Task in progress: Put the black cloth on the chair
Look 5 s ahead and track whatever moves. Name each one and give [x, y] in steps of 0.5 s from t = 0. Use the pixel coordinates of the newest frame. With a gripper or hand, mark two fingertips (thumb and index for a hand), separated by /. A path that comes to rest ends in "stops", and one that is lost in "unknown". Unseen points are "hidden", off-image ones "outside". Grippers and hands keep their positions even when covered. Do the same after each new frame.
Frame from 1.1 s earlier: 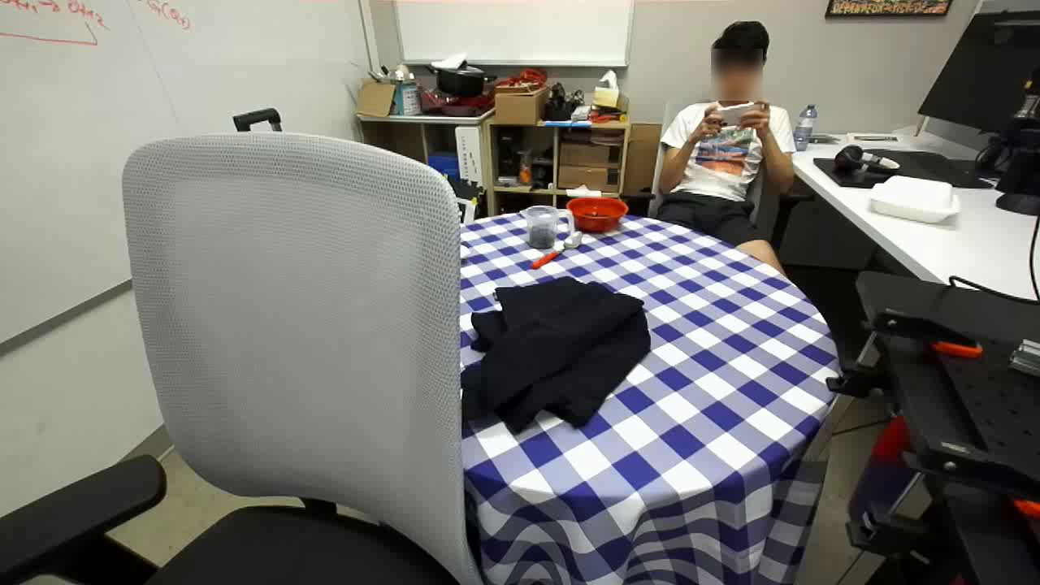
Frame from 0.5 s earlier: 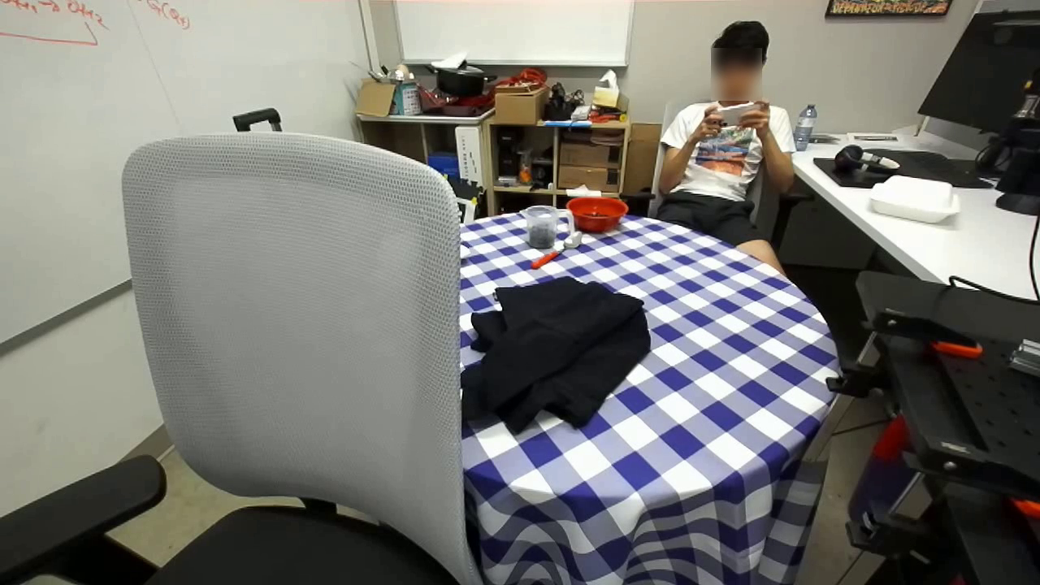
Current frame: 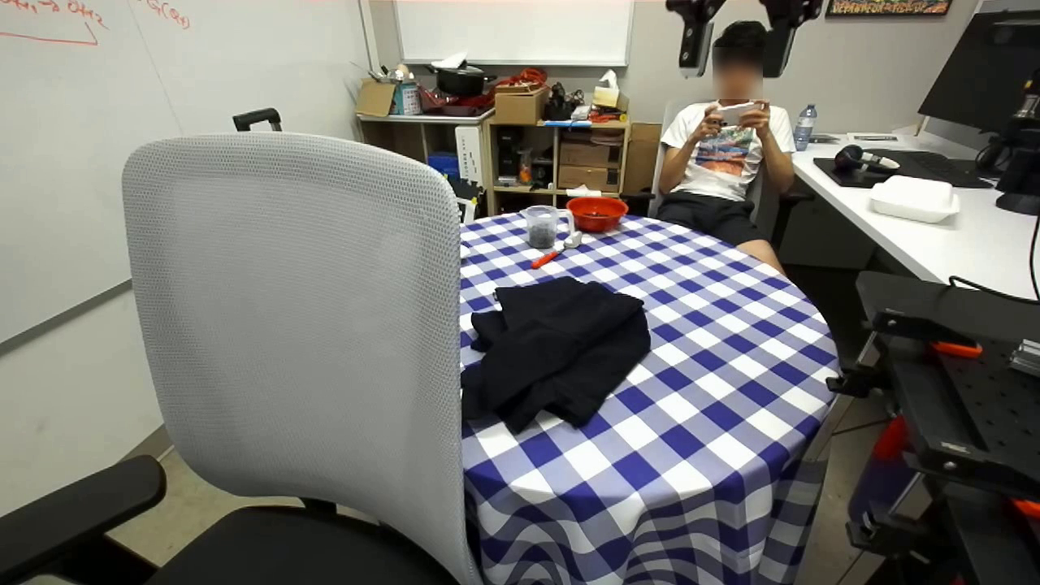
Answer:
hand on the left: [720, 114]/[725, 106] outside outside outside outside [717, 117]/[723, 111] outside outside outside [736, 80]/[746, 68] [729, 105]/[738, 96]
hand on the right: [751, 112]/[752, 104] [752, 113]/[755, 104] [753, 113]/[757, 104] [754, 114]/[758, 104] [752, 113]/[754, 104] [750, 112]/[751, 104] [750, 120]/[746, 115] [751, 134]/[740, 137] [749, 130]/[736, 132] [746, 132]/[733, 135] [744, 135]/[729, 137]
gripper: [762, 76]/[691, 77] [688, 186]/[607, 179] [601, 260]/[534, 235] [559, 296]/[515, 259] [571, 329]/[535, 293] [581, 356]/[543, 319] [578, 354]/[542, 316] [548, 356]/[520, 324] [533, 337]/[520, 323] [539, 327]/[511, 294] [531, 315]/[516, 296]

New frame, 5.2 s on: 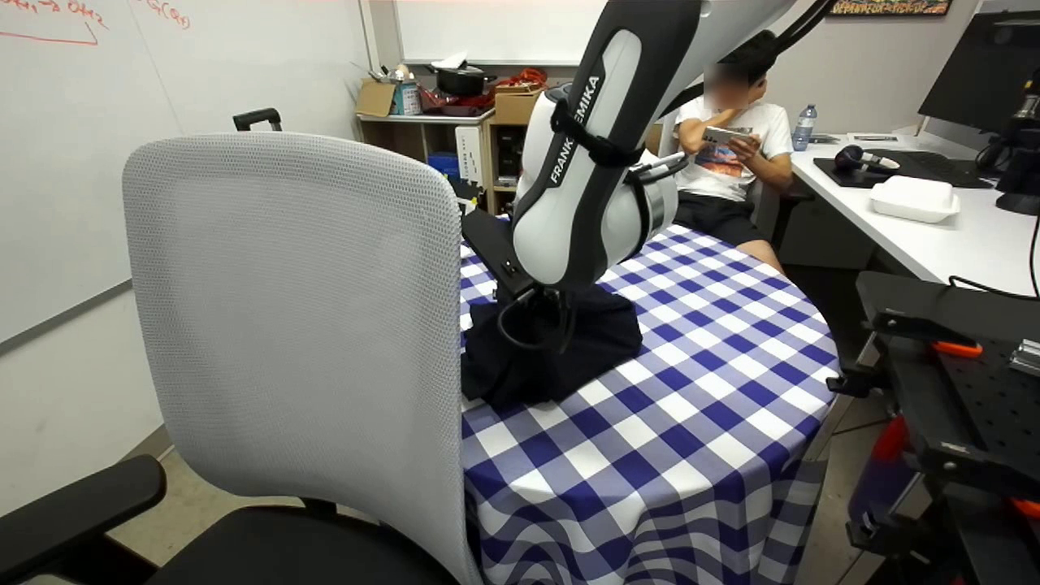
black cloth: [546, 343] [540, 319] [495, 247] [419, 178] [333, 120] [233, 84] [146, 128] [179, 290] [218, 276] [257, 263] [265, 260]
hand on the left: [726, 115]/[735, 107] [745, 99]/[759, 86] [733, 100]/[744, 87] [728, 100]/[738, 88] [726, 106]/[736, 96] [721, 123]/[730, 118] [710, 133]/[721, 133] [718, 130]/[729, 130] [763, 123]/[775, 121] [808, 117]/[821, 112] [811, 121]/[823, 115]
hand on the right: [743, 136]/[728, 138] [727, 149]/[711, 152] [715, 165]/[697, 168] [711, 170]/[693, 173] [716, 168]/[698, 170] [729, 157]/[713, 157] [738, 145]/[723, 145] [736, 147]/[720, 147] [729, 161]/[713, 162] [721, 174]/[707, 176] [721, 177]/[706, 179]
gripper: [528, 309]/[520, 299] [505, 246]/[504, 244] [463, 92]/[462, 90] outside outside outside outside [40, 415]/outside [126, 401]/outside [211, 154]/[30, 131] [424, 17]/[308, 20]

